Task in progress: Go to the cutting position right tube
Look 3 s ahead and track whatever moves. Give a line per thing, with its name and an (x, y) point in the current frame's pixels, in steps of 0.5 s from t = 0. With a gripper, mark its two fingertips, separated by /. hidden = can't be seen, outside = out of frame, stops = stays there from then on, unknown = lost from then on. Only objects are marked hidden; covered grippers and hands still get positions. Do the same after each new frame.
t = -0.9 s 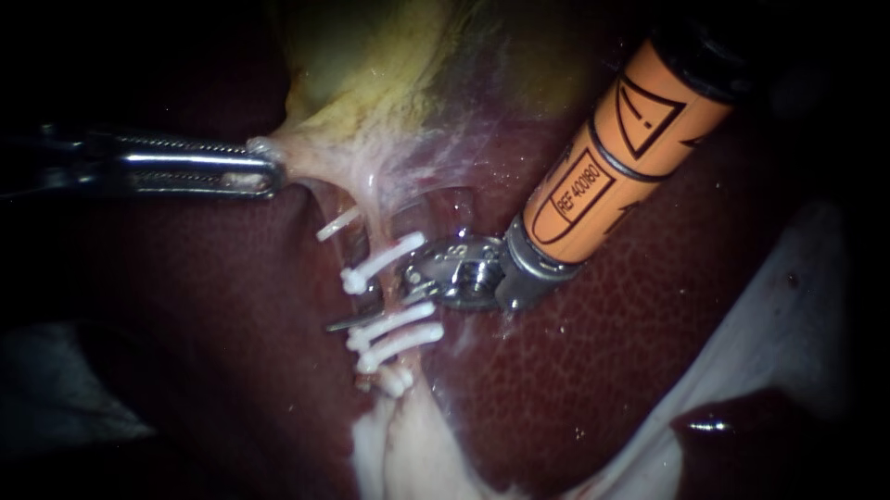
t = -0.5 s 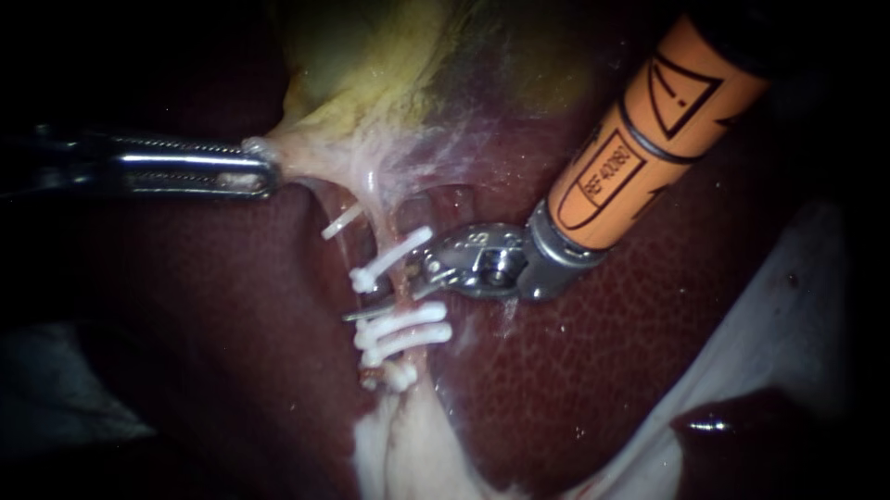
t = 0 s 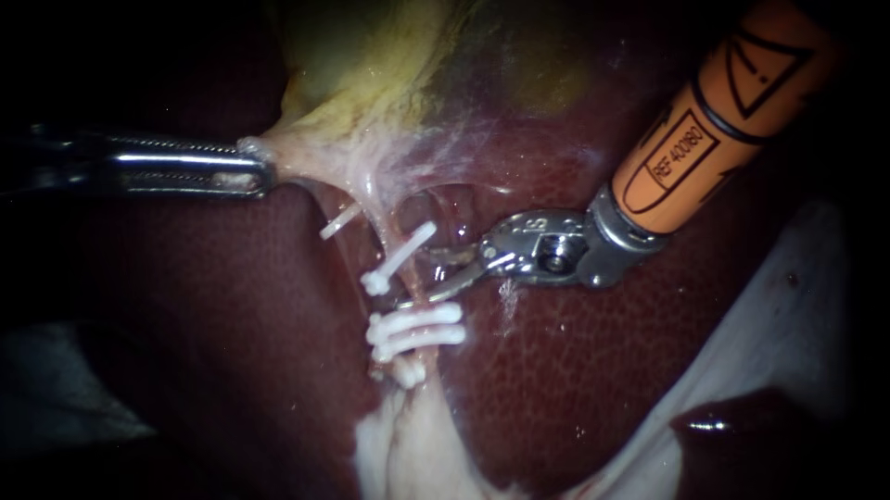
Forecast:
tissue tube with white clips: (413, 285) (389, 283) (389, 283) (389, 283) (388, 284) (383, 287) (380, 289)
right gripper: (380, 312)/(391, 254) (435, 301)/(421, 243) (425, 319)/(411, 258) (399, 331)/(391, 271) (374, 340)/(365, 282) (346, 349)/(333, 290) (316, 345)/(304, 288)

